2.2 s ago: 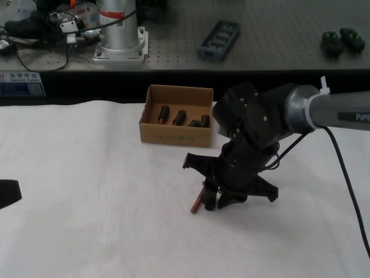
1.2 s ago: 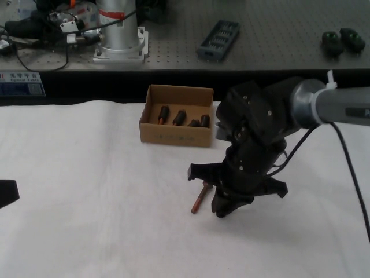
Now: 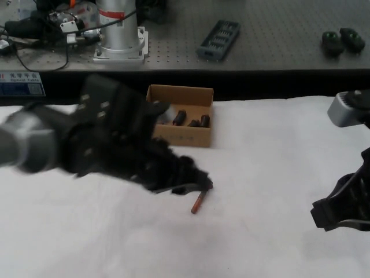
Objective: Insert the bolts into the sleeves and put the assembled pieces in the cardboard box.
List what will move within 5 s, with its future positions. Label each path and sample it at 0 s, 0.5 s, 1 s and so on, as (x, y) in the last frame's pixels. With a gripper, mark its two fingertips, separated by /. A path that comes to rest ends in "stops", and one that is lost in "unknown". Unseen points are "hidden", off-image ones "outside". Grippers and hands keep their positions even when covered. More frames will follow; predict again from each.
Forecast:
copper bolt: (201, 197) (201, 197) (201, 197) (201, 197) (199, 199) (198, 200) (184, 143) (170, 86) (161, 51) stops
black sleeve: (320, 215) (320, 216) (320, 216) (320, 216) (320, 216) (320, 216) (262, 190) (205, 163) (165, 132) (157, 107) (155, 108)
robot's left gripper: (182, 201)/(197, 205) (207, 182)/(220, 188) (205, 188)/(218, 195) (208, 186)/(217, 191) (212, 188)/(218, 192) (215, 190)/(218, 192) (212, 125)/(215, 126) (178, 45)/(182, 45) (164, 33)/(167, 32) (164, 31)/(166, 30) (165, 30)/(167, 29)
robot's right gripper: (321, 219)/(328, 217) (324, 218)/(331, 216) (324, 218)/(331, 216) (324, 218)/(331, 216) (324, 218)/(331, 216) (324, 218)/(331, 216) (303, 198)/(309, 195) (216, 159)/(220, 157) (160, 127)/(163, 126) (152, 101)/(155, 100) (150, 104)/(152, 104)

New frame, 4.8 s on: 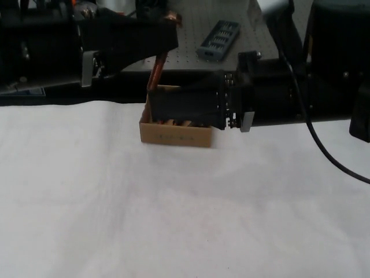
copper bolt: (162, 52) (159, 50) (157, 50) (157, 49) (156, 48) (157, 49) (160, 49) (165, 47) (169, 54) (173, 68) (174, 74)
black sleeve: (156, 106) (153, 111) (152, 114) (151, 108) (151, 102) (152, 105) (159, 101) (170, 91) (176, 95) (180, 108) (181, 111)
robot's left gripper: (164, 30)/(167, 29) (161, 27)/(164, 27) (161, 28)/(164, 27) (161, 29)/(164, 27) (161, 29)/(164, 27) (161, 29)/(163, 27) (163, 31)/(165, 28) (161, 27)/(164, 25) (164, 30)/(166, 28) (168, 54)/(170, 52) (169, 57)/(171, 56)
robot's right gripper: (150, 103)/(153, 103) (147, 112)/(149, 112) (148, 109)/(149, 109) (147, 102)/(148, 102) (147, 101)/(149, 101) (148, 104)/(150, 104) (148, 98)/(150, 98) (162, 88)/(164, 88) (176, 85)/(176, 85) (179, 102)/(179, 102) (179, 104)/(179, 104)

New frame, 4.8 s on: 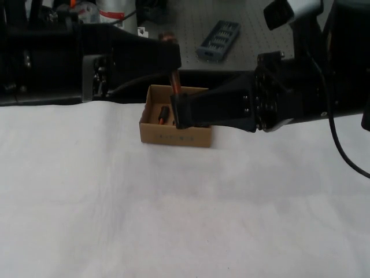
copper bolt: (173, 72) (175, 78) (177, 88) (187, 109) (191, 97) (180, 75) (181, 100) (184, 112) (191, 119) stops
black sleeve: (181, 111) (180, 110) (182, 109) (185, 101) (190, 87) (179, 68) (181, 96) (183, 107) (192, 118) stops
assembled bolt and sleeve: (179, 119) (179, 119) (179, 119) (179, 119) (179, 119) (179, 119) (179, 119) (178, 119) (166, 118) (171, 118) (175, 118)
robot's left gripper: (168, 54)/(170, 53) (170, 62)/(172, 62) (172, 74)/(174, 74) (169, 81)/(179, 71) (104, 75)/(118, 63) outside/(23, 130) outside/(2, 127) outside/(11, 129) outside/(11, 129) outside/(29, 178) (19, 260)/(51, 264)
robot's right gripper: (179, 104)/(179, 103) (179, 103)/(179, 104) (179, 101)/(179, 101) (181, 96)/(181, 95) (188, 85)/(189, 85) (179, 69)/(182, 71) (179, 93)/(182, 95) (181, 96)/(190, 99) (186, 98)/(197, 101) (226, 94)/(238, 94) (286, 140)/(301, 134)

